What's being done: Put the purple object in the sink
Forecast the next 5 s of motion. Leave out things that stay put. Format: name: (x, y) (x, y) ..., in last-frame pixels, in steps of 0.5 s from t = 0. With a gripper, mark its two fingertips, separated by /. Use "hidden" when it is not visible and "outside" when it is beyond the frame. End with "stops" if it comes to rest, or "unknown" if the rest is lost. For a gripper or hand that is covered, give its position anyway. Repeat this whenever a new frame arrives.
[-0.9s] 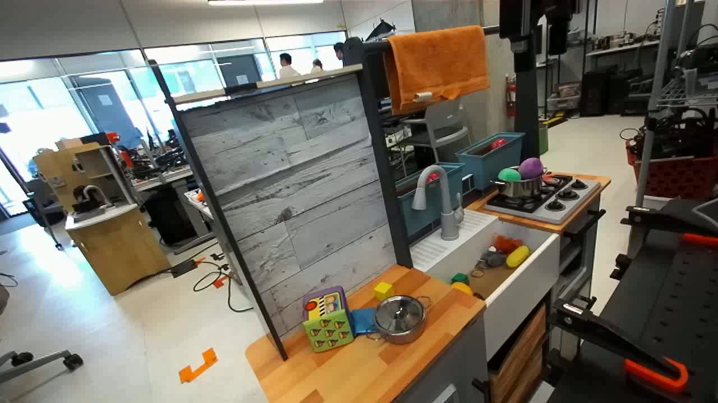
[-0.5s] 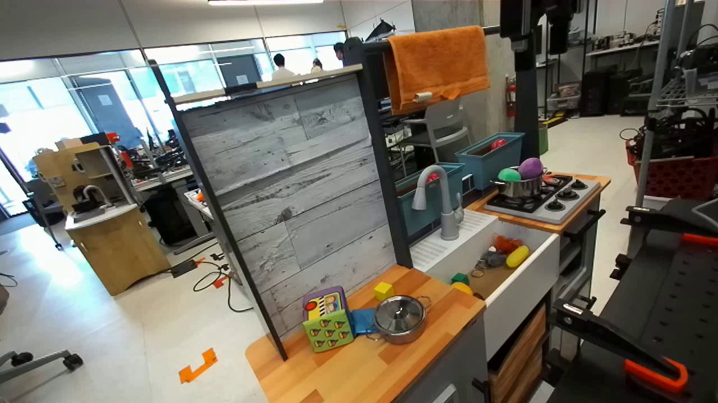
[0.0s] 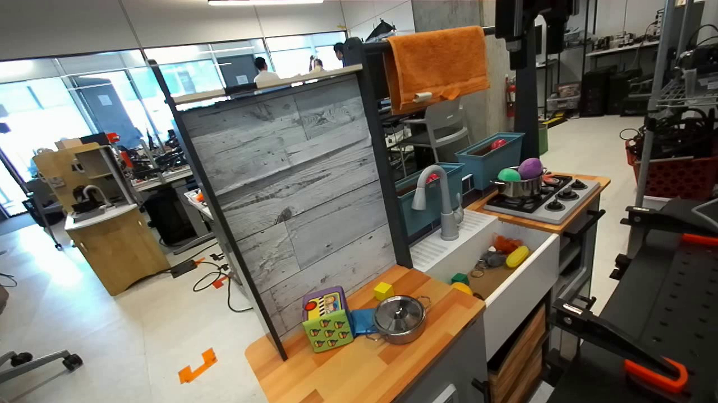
purple plush toy: (531, 169) (531, 169) (531, 169) (531, 169) (531, 169) (531, 169) (531, 169) (531, 168) (532, 168) (534, 157) (537, 144)
black robot gripper: (518, 68)/(555, 54) (507, 93)/(546, 83) (506, 116)/(543, 109) (508, 135)/(541, 131) (513, 146)/(539, 145) (518, 158)/(537, 159) (521, 164)/(536, 166) (522, 165)/(537, 166) (524, 167)/(537, 166) (528, 153)/(540, 153) (534, 137)/(542, 139)

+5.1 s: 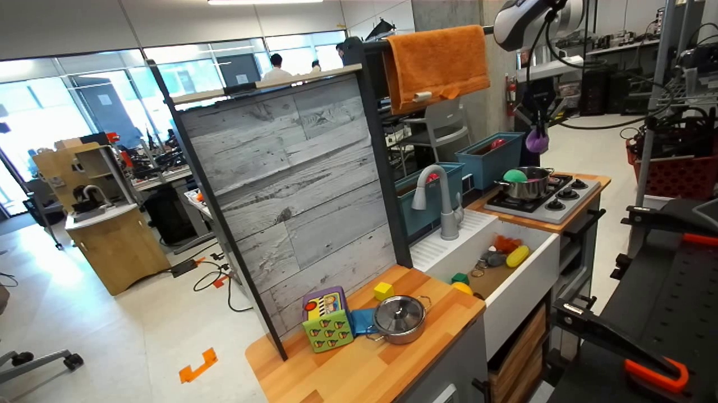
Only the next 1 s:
purple plush toy: (537, 141) (520, 150) (503, 159)
black robot gripper: (535, 133)/(543, 135) (520, 140)/(528, 141) (505, 147)/(514, 146)

